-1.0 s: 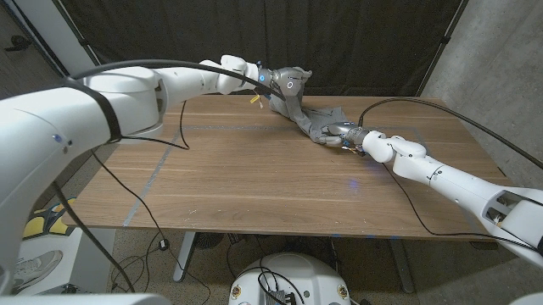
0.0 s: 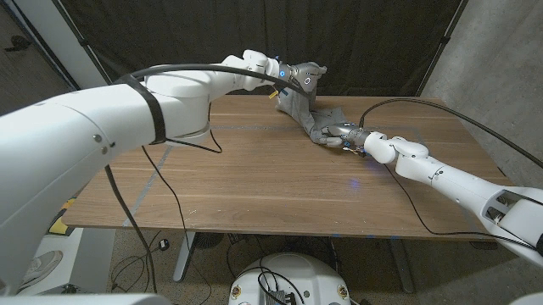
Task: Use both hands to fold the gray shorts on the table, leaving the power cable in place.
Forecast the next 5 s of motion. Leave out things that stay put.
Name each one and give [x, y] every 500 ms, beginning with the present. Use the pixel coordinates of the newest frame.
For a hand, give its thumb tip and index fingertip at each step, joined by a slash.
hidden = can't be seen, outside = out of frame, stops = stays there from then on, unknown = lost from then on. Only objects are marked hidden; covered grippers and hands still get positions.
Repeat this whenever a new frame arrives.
gray shorts: [311, 115] [314, 115] [316, 118] [317, 120] [319, 123] stops
left robot hand: [313, 88]/[316, 85] [320, 91]/[322, 88] [327, 97]/[330, 94] [332, 104]/[335, 101] [338, 111]/[341, 109] [343, 115]/[347, 111] [347, 104]/[357, 96] [352, 94]/[366, 81] [352, 83]/[371, 65] [337, 71]/[356, 47] [322, 59]/[336, 31]
right robot hand: [319, 141]/[322, 130] [319, 141]/[321, 130] [319, 141]/[321, 130] [319, 141]/[321, 131] [320, 141]/[321, 131] [320, 141]/[321, 131] [321, 140]/[322, 129] [321, 138]/[323, 127] [322, 136]/[325, 124] [327, 129]/[331, 117] [332, 121]/[335, 111]

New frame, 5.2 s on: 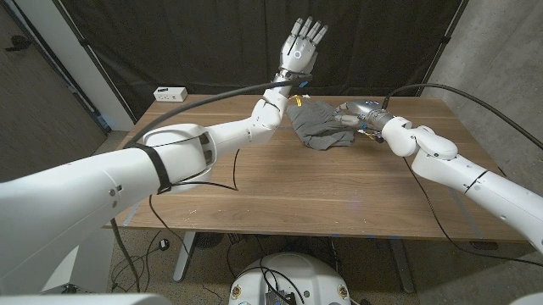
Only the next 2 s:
left robot hand: [316, 53]/[327, 26] [308, 48]/[311, 21] [299, 50]/[295, 25] [290, 57]/[284, 40] [283, 63]/[275, 52]
right robot hand: [334, 118]/[336, 108] [341, 108]/[339, 104] [344, 102]/[340, 99] [348, 98]/[341, 95] [350, 95]/[342, 92]

